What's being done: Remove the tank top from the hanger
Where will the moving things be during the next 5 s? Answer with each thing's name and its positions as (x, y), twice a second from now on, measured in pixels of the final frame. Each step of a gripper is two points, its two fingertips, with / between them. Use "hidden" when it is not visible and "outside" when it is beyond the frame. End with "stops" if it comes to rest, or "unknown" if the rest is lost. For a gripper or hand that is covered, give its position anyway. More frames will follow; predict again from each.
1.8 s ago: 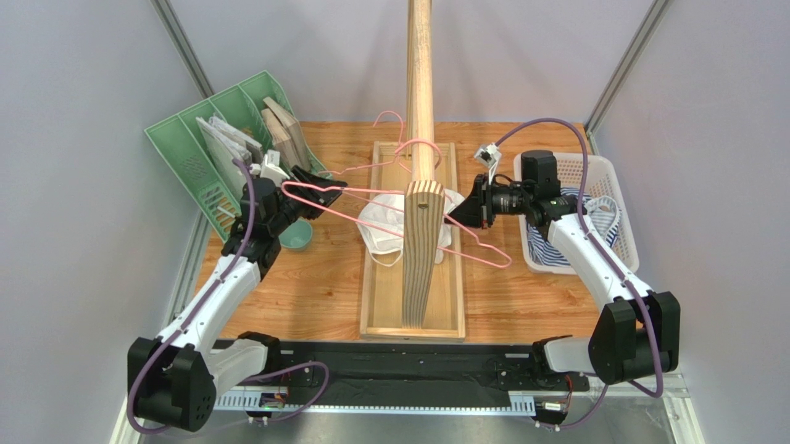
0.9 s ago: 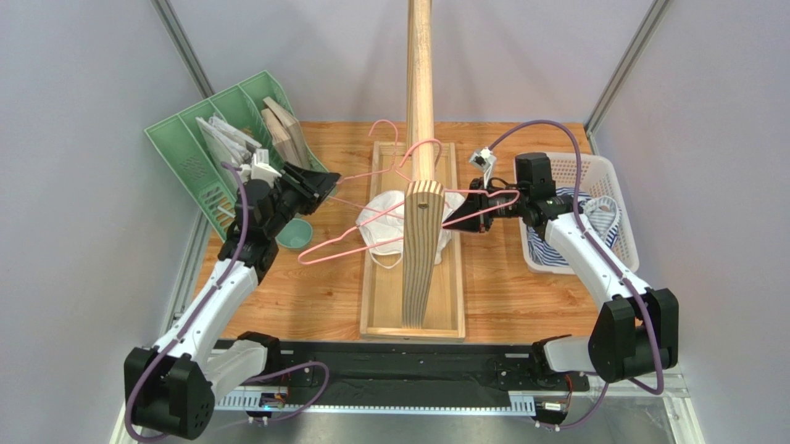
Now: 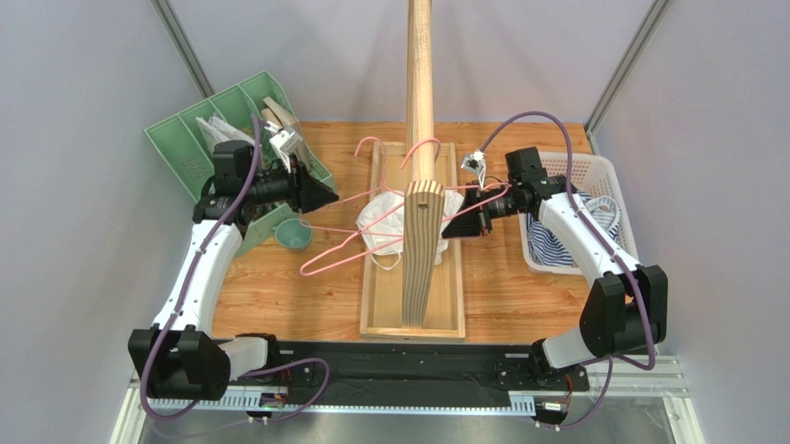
pink wire hanger: (380, 206) (378, 209) (377, 211) (372, 200) (366, 190) (365, 192) (366, 192) (371, 197) (375, 201) stops
pink wire hanger: (409, 212) (409, 211) (406, 209) (406, 208) (406, 209) (404, 216) (404, 223) (407, 231) stops
robot's left gripper: (333, 192)/(338, 197) (346, 204)/(349, 209) (353, 210)/(354, 211) (351, 205)/(351, 205) (345, 194)/(345, 194) (343, 195)/(343, 195) (345, 197)/(345, 197) (350, 199)/(350, 199) (358, 203)/(358, 203) stops
robot's right gripper: (443, 234)/(443, 234) (441, 236)/(441, 236) (440, 235)/(440, 235) (437, 229)/(443, 221) (464, 207)/(484, 211) (434, 217)/(448, 215) (438, 200)/(449, 200) (450, 199)/(462, 198) (447, 198)/(453, 196) (441, 205)/(445, 204) (455, 199)/(455, 199)

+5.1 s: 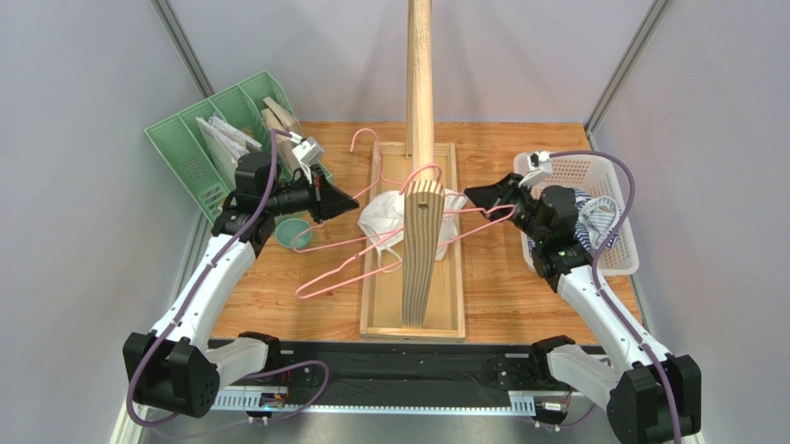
pink wire hanger: (375, 203) (363, 197) (339, 187) (351, 183) (379, 136) (415, 129) (437, 117) (441, 108) (420, 97) (405, 104) (413, 96)
robot's left gripper: (359, 204)/(359, 204) (353, 201)/(353, 201) (326, 191)/(326, 191) (338, 192)/(338, 192) (358, 134)/(358, 134) (400, 129)/(400, 129) (415, 107)/(415, 107) (415, 100)/(415, 100) (397, 93)/(397, 93) (391, 105)/(391, 105) (338, 110)/(359, 131)
robot's right gripper: (467, 190)/(467, 190) (479, 204)/(479, 204) (438, 224)/(439, 225) (459, 216)/(481, 227) (481, 222)/(506, 233) (494, 223)/(520, 232) (499, 223)/(526, 232) (499, 225)/(527, 234) (499, 226)/(526, 235) (498, 226)/(525, 236) (486, 213)/(515, 224)

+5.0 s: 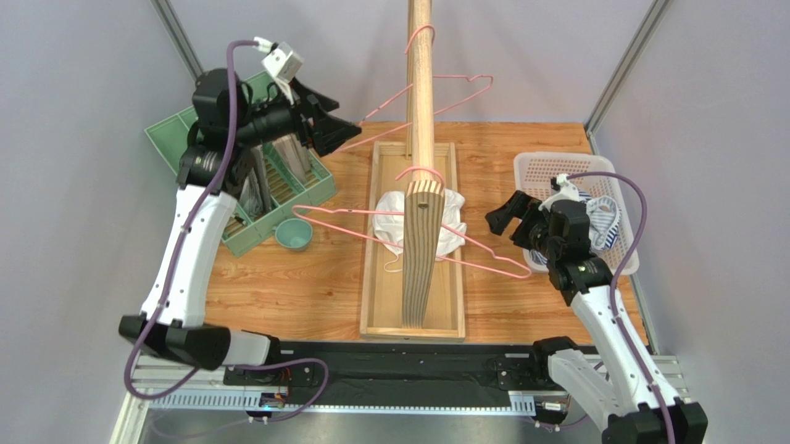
white tank top: (418, 226) (418, 226) (418, 226) (417, 226) (422, 227) (424, 233) (421, 228) (460, 194) (546, 177) (557, 194) (552, 210)
pink wire hanger: (413, 227) (428, 236) (404, 233) stops
robot's left gripper: (341, 106)/(361, 128) (296, 185)/(324, 194) (281, 217)/(311, 228) (285, 221)/(314, 232) (285, 222)/(314, 233) (285, 221)/(313, 231) (285, 220)/(313, 229) (285, 222)/(313, 231) (292, 221)/(318, 232) (290, 210)/(316, 212) (286, 216)/(312, 213)
robot's right gripper: (488, 215)/(517, 227) (437, 186)/(463, 184) (411, 210)/(436, 203) (408, 231)/(436, 221) (428, 234)/(437, 231) (431, 223)/(431, 223) (417, 217)/(417, 217) (478, 165)/(478, 165) (583, 149)/(583, 149) (567, 163)/(567, 163) (544, 194)/(551, 199)

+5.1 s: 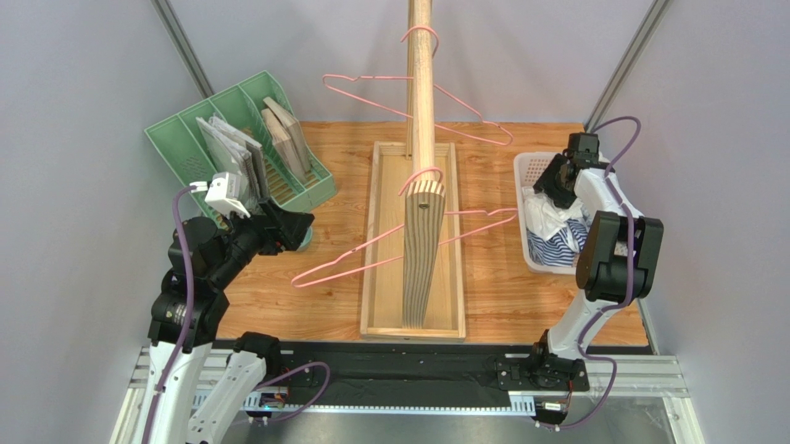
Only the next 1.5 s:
robot's left gripper: (285, 217)/(311, 214) (286, 223)/(314, 220) (320, 261)/(338, 258) (335, 274)/(346, 274)
robot's right gripper: (539, 191)/(554, 201) (535, 172)/(567, 190) (466, 267)/(488, 274) (467, 274)/(483, 276)

